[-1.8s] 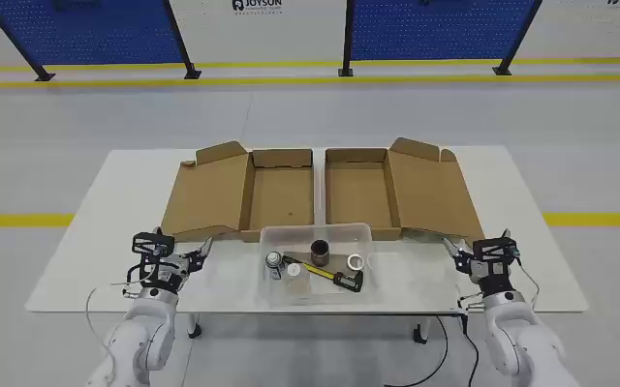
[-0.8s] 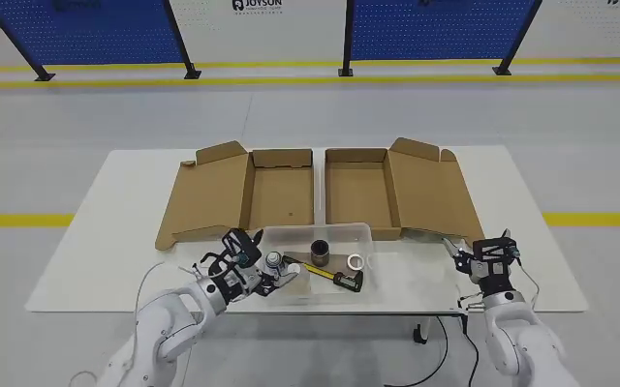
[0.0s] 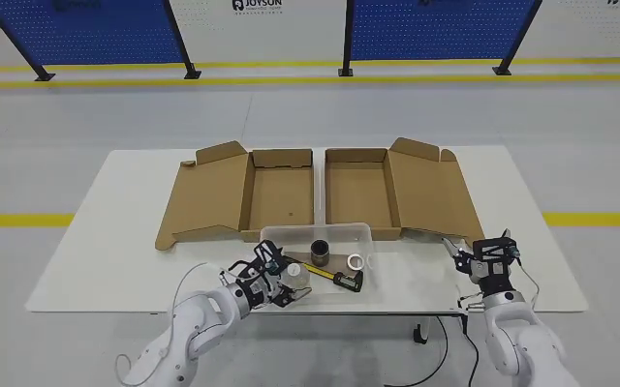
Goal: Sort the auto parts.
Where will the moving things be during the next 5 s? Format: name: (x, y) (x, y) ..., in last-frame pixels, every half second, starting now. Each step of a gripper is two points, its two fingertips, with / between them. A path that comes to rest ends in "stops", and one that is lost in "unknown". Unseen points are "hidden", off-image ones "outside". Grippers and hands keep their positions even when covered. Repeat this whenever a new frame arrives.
clear plastic water bottle: (296, 281) (299, 276) (302, 271) (318, 268) (331, 265) stops
robot's left gripper: (278, 247)/(311, 294) (284, 252)/(314, 296) (293, 257)/(312, 283) (299, 255)/(312, 273) (297, 230)/(329, 279) (297, 231)/(329, 279) (323, 242)/(355, 287) (327, 242)/(357, 280) (330, 241)/(359, 278) (337, 245)/(362, 281) (334, 248)/(360, 284)

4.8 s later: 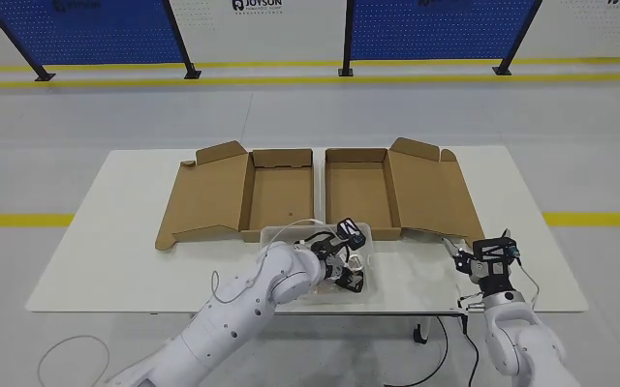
clear plastic water bottle: (332, 268) (334, 272) (334, 277) (333, 280) (333, 280) (335, 274) (337, 268) (338, 260) (338, 251) (317, 222) (302, 202)
robot's left gripper: (336, 247)/(361, 282) (329, 250)/(355, 288) (326, 257)/(346, 291) (325, 259)/(345, 294) (324, 262)/(343, 296) (327, 265)/(341, 289) (331, 257)/(346, 281) (336, 239)/(353, 267) (336, 234)/(353, 265) (308, 207)/(331, 232) (291, 193)/(317, 213)

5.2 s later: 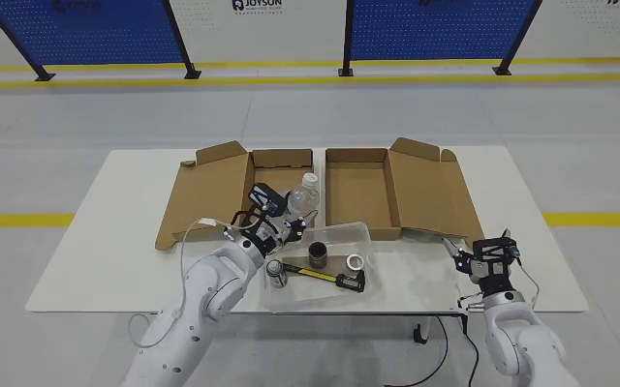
clear plastic water bottle: (301, 201) (292, 179) (281, 182) (276, 189) (272, 198) (285, 202) (291, 204) (294, 205) stops
robot's left gripper: (291, 193)/(317, 213) (279, 172)/(306, 185) (268, 177)/(294, 186) (263, 184)/(288, 192) (257, 190)/(282, 197) (247, 182)/(292, 195) (275, 184)/(320, 206) (294, 224)/(336, 247) (295, 229)/(338, 248) (296, 244)/(341, 252) (292, 247)/(337, 246)

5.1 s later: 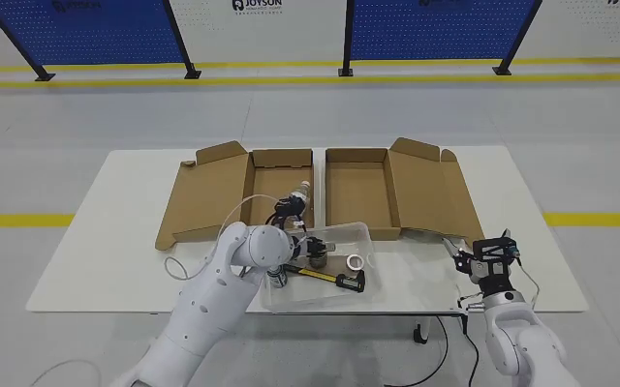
dark metal cylinder sleeve: (318, 254) (318, 254) (318, 254) (318, 254) (319, 253) (326, 248) (324, 245) (322, 241) (303, 232) (283, 222) (265, 213)
robot's left gripper: (292, 248)/(336, 246) (295, 249)/(325, 247) (296, 249)/(319, 247) (297, 251)/(319, 250) (310, 252)/(312, 252) (317, 247)/(319, 247) (335, 264)/(336, 264) (313, 243)/(314, 243) (272, 207)/(274, 206) (263, 208)/(265, 208) (258, 214)/(259, 214)

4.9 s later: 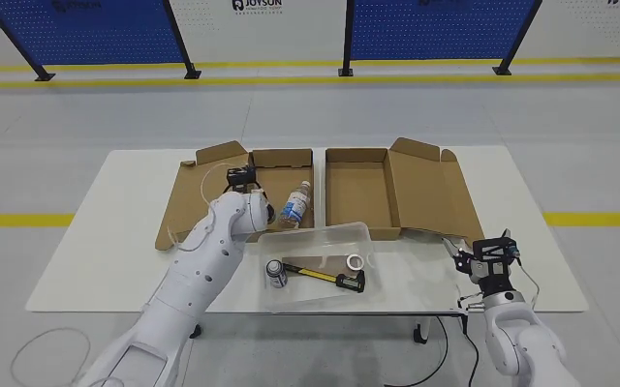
robot's left gripper: (258, 213)/(259, 213) (255, 217)/(258, 216) (235, 213)/(281, 206) (242, 201)/(297, 207) (275, 233)/(318, 272) (275, 242)/(316, 282) (268, 247)/(303, 290) (270, 243)/(298, 290) (271, 246)/(295, 290) (269, 252)/(289, 290) (269, 258)/(283, 288)

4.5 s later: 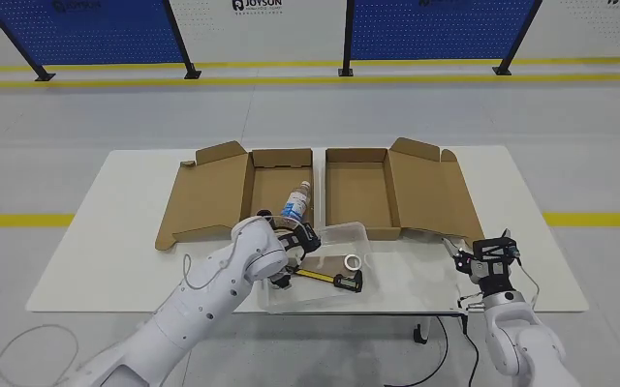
small spray can: (274, 274) (273, 274) (271, 274) (272, 272) (275, 268) (281, 262) (287, 256) (293, 234) hidden hidden hidden
robot's left gripper: (269, 252)/(289, 290) (269, 258)/(283, 288) (266, 260)/(277, 288) (268, 261)/(276, 283) (275, 255)/(284, 277) (284, 248)/(294, 273) (284, 248)/(294, 272) (278, 214)/(293, 235) (276, 197)/(292, 215) (274, 191)/(290, 207) (273, 190)/(288, 207)

